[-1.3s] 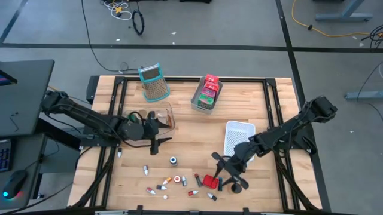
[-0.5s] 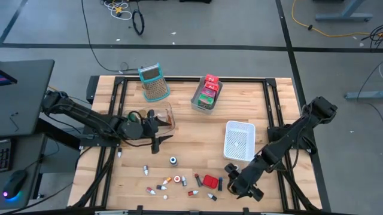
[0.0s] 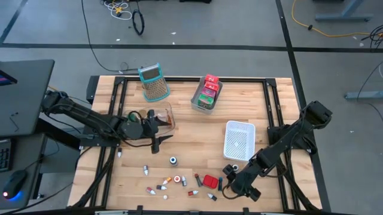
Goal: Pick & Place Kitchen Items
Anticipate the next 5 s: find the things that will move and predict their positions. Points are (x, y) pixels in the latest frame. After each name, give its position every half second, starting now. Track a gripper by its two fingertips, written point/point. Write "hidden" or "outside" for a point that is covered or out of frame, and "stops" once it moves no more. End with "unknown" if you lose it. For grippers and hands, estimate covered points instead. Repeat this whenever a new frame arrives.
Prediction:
black-lidded spice jar: (236, 188) (213, 165) (190, 143) (172, 125) hidden hidden hidden (165, 125) stops
robot's left gripper: (171, 125)/(173, 135) (171, 124)/(173, 135) (164, 111)/(168, 122) (160, 107)/(164, 118) (157, 103)/(162, 114) (142, 92)/(151, 100) (143, 93)/(152, 101) (146, 95)/(154, 103) (162, 117)/(165, 128) (179, 138)/(178, 151) (200, 147)/(199, 159)
robot's right gripper: (236, 197)/(228, 189) (224, 199)/(217, 190) (192, 137)/(194, 126) (163, 129)/(165, 119) (151, 127)/(154, 118) (157, 129)/(160, 121) (159, 128)/(162, 118) (160, 132)/(162, 120) (189, 136)/(190, 124) (211, 150)/(210, 141) (222, 145)/(221, 136)

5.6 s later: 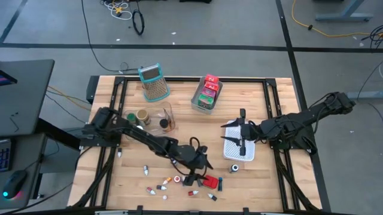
red spice tin: (210, 182) (210, 182) (211, 181) (212, 181) (212, 180) (212, 180) (212, 180) (213, 179) (196, 158) (175, 133) (159, 120)
blue dropper bottle: (174, 161) (174, 161) hidden hidden hidden hidden (183, 158) (189, 157) stops
robot's left gripper: (212, 169)/(208, 180) (211, 172)/(206, 184) (213, 173)/(208, 186) (211, 172)/(207, 185) (211, 172)/(207, 185) (213, 172)/(208, 185) (213, 173)/(208, 185) (213, 174)/(210, 183) (212, 163)/(211, 172) (180, 128)/(183, 136) (156, 119)/(162, 124)

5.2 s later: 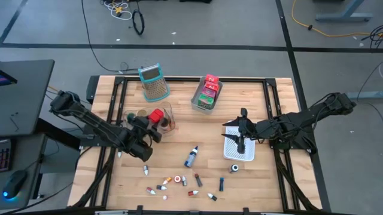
robot's left gripper: (153, 116)/(160, 120) (151, 112)/(158, 115) (154, 112)/(161, 115) (154, 112)/(162, 115) (153, 112)/(160, 115) (151, 115)/(159, 119) (150, 120)/(158, 125) (149, 122)/(156, 127) (149, 119)/(156, 124) (148, 122)/(155, 126) (155, 113)/(160, 120)
robot's right gripper: (222, 134)/(223, 125) (222, 134)/(223, 125) (221, 134)/(223, 125) (221, 134)/(223, 125) (221, 134)/(223, 125) (221, 134)/(223, 125) (221, 134)/(223, 125) (221, 134)/(222, 125) (220, 134)/(221, 125) (213, 138)/(214, 130) (201, 141)/(202, 132)

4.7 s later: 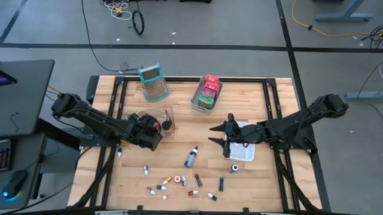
blue dropper bottle: (191, 157) (191, 157) (191, 157) (191, 157) (191, 158) (195, 151) (214, 133) (237, 126) hidden hidden hidden
white perforated basket: (239, 141) (239, 141) (239, 141) (239, 141) (239, 141) (239, 141) (239, 141) (239, 141) (240, 139) (243, 134) (244, 133)
robot's left gripper: (150, 122)/(156, 127) (156, 107)/(162, 114) (155, 98)/(161, 104) (154, 95)/(161, 101) (154, 95)/(161, 102) (156, 97)/(162, 104) (156, 99)/(163, 106) stops
robot's right gripper: (208, 138)/(210, 129) (196, 145)/(196, 136) (194, 159)/(191, 149) (197, 158)/(193, 150) (196, 161)/(193, 156) (195, 156)/(193, 151) (223, 132)/(221, 127) (250, 123)/(247, 118) (255, 123)/(251, 120) (253, 124)/(248, 121) (252, 123)/(246, 118)

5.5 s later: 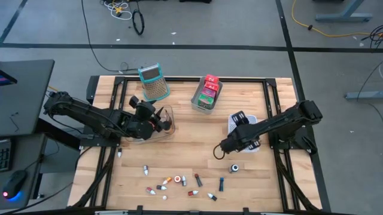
dark dropper bottle: (233, 168) (233, 168) (233, 168) (233, 168) (233, 168) (231, 158) (232, 137) hidden hidden (238, 127) (237, 124)
robot's right gripper: (248, 128)/(245, 122) (237, 139)/(237, 132) (234, 171)/(231, 163) (235, 170)/(232, 163) (234, 171)/(232, 163) (228, 167)/(227, 162) (229, 134)/(230, 128) (237, 133)/(239, 129) (238, 131)/(240, 127) (239, 127)/(241, 123) (235, 122)/(238, 118)

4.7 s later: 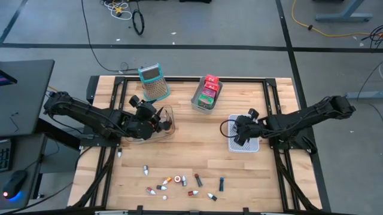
robot's left gripper: (157, 100)/(163, 107) (157, 100)/(163, 107) (157, 100)/(163, 107) (157, 101)/(163, 108) (161, 110)/(166, 118) (161, 110)/(166, 118) (161, 110)/(166, 118) (161, 110)/(166, 118) (161, 110)/(166, 118) (162, 110)/(166, 118) (161, 107)/(166, 114)
robot's right gripper: (234, 127)/(237, 123) (236, 120)/(239, 116) (237, 121)/(240, 117) (237, 120)/(241, 115) (235, 118)/(240, 112) (223, 117)/(228, 110) (213, 114)/(216, 106) (209, 126)/(210, 118) (200, 149)/(197, 140) (187, 174)/(182, 165) (176, 184)/(172, 176)

